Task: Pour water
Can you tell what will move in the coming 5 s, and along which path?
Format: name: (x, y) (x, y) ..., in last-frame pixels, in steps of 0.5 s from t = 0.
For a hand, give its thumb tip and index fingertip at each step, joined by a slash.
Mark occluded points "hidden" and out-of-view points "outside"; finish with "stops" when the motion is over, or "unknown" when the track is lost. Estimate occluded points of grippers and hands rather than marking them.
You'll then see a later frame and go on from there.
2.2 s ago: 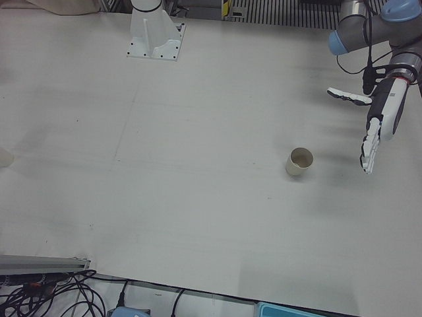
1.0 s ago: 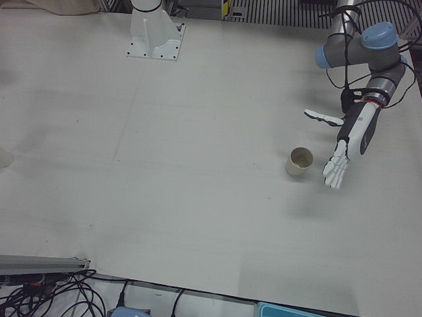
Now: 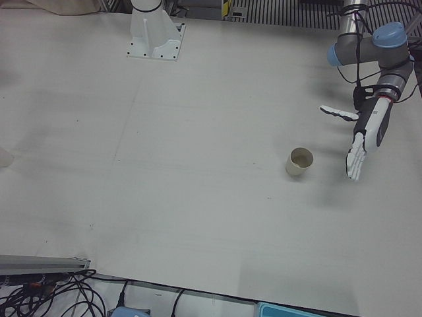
beige paper cup: (299, 162) (299, 162) (299, 162) (299, 162) (299, 162) (299, 162) (300, 161) (302, 159) (303, 156) (306, 155) (312, 156)
right robot hand: (320, 107)/(349, 174) (316, 115)/(339, 178) (311, 122)/(330, 183) (306, 130)/(320, 187) (302, 133)/(315, 189) (299, 136)/(309, 191) (298, 138)/(305, 188) (301, 140)/(300, 180) (303, 142)/(296, 172) (305, 143)/(296, 168) (305, 146)/(301, 167)

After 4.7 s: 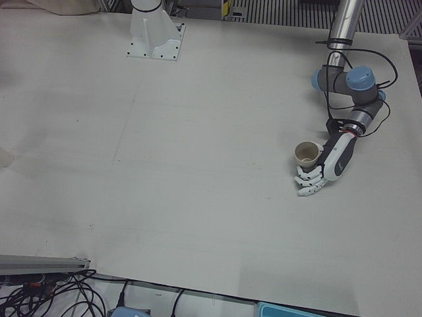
beige paper cup: (307, 155) (315, 156) (322, 155) (327, 152) (333, 150) (336, 148) (337, 147) (338, 146) stops
right robot hand: (305, 143)/(297, 167) (305, 149)/(304, 168) (308, 149)/(310, 166) (312, 147)/(316, 164) (317, 144)/(322, 162) (320, 143)/(324, 161) (320, 142)/(325, 160) (321, 141)/(326, 159) stops

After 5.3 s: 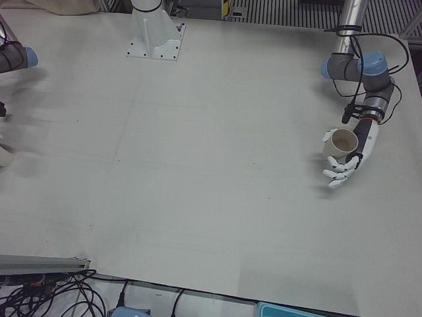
beige paper cup: (340, 144) (341, 144) (341, 144) (341, 144) (341, 144) (338, 143) (280, 139) (219, 135) (171, 127) (141, 114) (127, 106)
beige paper cup: (2, 157) (2, 157) (2, 156) (2, 152) (3, 147) (1, 145) hidden hidden hidden (1, 90) (20, 81)
right robot hand: (323, 140)/(328, 157) (323, 140)/(329, 157) (324, 140)/(329, 157) (324, 140)/(329, 157) (324, 140)/(330, 157) (321, 139)/(325, 156) (271, 133)/(267, 151) (218, 128)/(205, 146) (175, 119)/(157, 137) (146, 105)/(129, 123) (132, 99)/(115, 116)
left robot hand: (3, 137)/(0, 172) (6, 140)/(0, 170) (9, 141)/(0, 167) (9, 138)/(0, 162) (9, 135)/(0, 156) (3, 134)/(0, 155) outside outside outside (29, 82)/(0, 90) (47, 80)/(23, 86)

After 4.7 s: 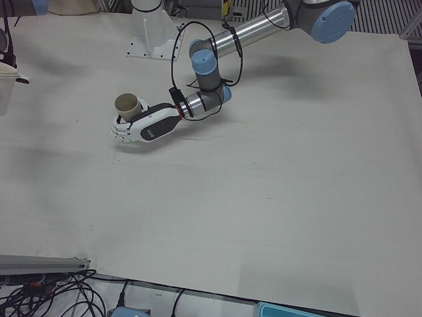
beige paper cup: (129, 108) (126, 106) (122, 103) (124, 107) (156, 129) (246, 146) (335, 163) (337, 167) (339, 172) (335, 181) (328, 193)
beige paper cup: (1, 90) (34, 74) (57, 64) (53, 68) (13, 81) hidden hidden hidden hidden hidden hidden
right robot hand: (133, 100)/(117, 117) (130, 98)/(114, 115) (126, 96)/(109, 113) (128, 100)/(112, 116) (159, 121)/(143, 139) (238, 141)/(234, 158) (316, 161)/(323, 176) (318, 165)/(326, 180) (321, 170)/(329, 184) (320, 167)/(335, 195) (317, 160)/(342, 208)
left robot hand: (29, 82)/(0, 90) (61, 78)/(41, 82) (83, 78)/(69, 77) (79, 82)/(62, 80) (44, 87)/(14, 90) outside outside outside outside outside outside

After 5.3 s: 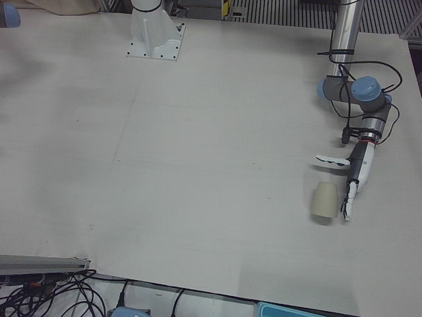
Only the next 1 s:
beige paper cup: (324, 200) (320, 201) (315, 202)
right robot hand: (316, 157)/(346, 216) (317, 150)/(346, 212) (318, 144)/(347, 208)

